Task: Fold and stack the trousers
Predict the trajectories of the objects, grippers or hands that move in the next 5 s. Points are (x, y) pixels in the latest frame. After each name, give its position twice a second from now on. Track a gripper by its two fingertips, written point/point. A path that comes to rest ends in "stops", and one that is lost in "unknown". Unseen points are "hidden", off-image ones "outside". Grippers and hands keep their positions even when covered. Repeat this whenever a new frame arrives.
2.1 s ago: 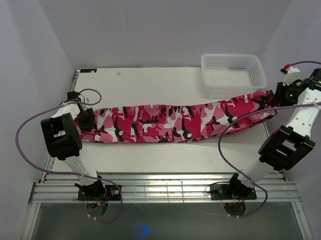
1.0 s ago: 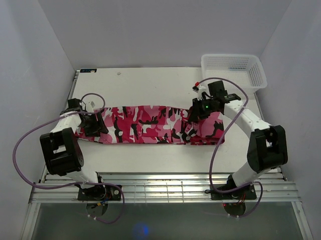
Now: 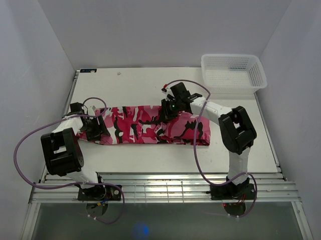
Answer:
pink camouflage trousers: (144, 125) (144, 125) (143, 125) (142, 125) (141, 125) (138, 124) (138, 120) (136, 119) (149, 118) (167, 117) (174, 117)
robot's left gripper: (100, 139)/(109, 135) (100, 139)/(109, 135) (100, 139)/(109, 135) (103, 126)/(112, 123) (159, 122)/(162, 121) (148, 116)/(154, 112) (149, 117)/(153, 116) (145, 132)/(149, 130) (143, 130)/(150, 128) (111, 119)/(123, 116) (114, 122)/(122, 119)
robot's right gripper: (159, 121)/(159, 121) (151, 125)/(151, 125) (149, 125)/(149, 125) (139, 115)/(148, 112) (193, 126)/(196, 125) (195, 145)/(199, 146) (199, 120)/(208, 119) (193, 115)/(201, 118) (194, 125)/(194, 125) (237, 117)/(237, 117) (219, 106)/(220, 106)

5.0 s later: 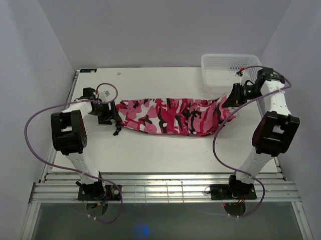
pink camouflage trousers: (175, 116) (165, 118) (159, 120) (154, 123) (152, 124) (151, 125) (150, 125) (148, 121) stops
robot's left gripper: (112, 123)/(122, 120) (122, 128)/(122, 128) (121, 132)/(121, 132) (123, 133)/(123, 133) (125, 133)/(125, 133) (125, 133)/(125, 133) (111, 134)/(118, 130) (99, 121)/(108, 117) (129, 115)/(133, 113) (116, 123)/(120, 119) (122, 119)/(126, 118)
robot's right gripper: (222, 106)/(222, 106) (195, 100)/(195, 100) (160, 107)/(160, 107) (141, 119)/(141, 119) (133, 120)/(134, 120) (129, 123)/(129, 123) (121, 122)/(130, 124) (124, 105)/(130, 104) (179, 98)/(180, 98) (168, 134)/(169, 133) (163, 124)/(165, 123)

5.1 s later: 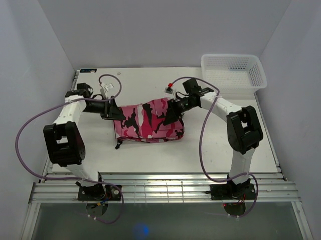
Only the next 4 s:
pink camouflage trousers: (149, 121) (149, 121) (147, 120) (147, 120) (147, 118) (146, 115) (120, 95) (108, 84) (102, 78)
robot's left gripper: (122, 119)/(126, 118) (124, 141)/(128, 136) (118, 112)/(123, 112) (127, 113)/(131, 109) (133, 99)/(146, 102) (147, 125)/(161, 127) (120, 103)/(133, 103) (109, 89)/(122, 90) (105, 85)/(118, 87)
robot's right gripper: (163, 124)/(165, 123) (165, 136)/(168, 136) (161, 100)/(164, 99) (166, 106)/(169, 106) (172, 91)/(180, 89) (210, 85)/(222, 86) (208, 88)/(220, 89) (208, 92)/(219, 92) (209, 92)/(221, 90)

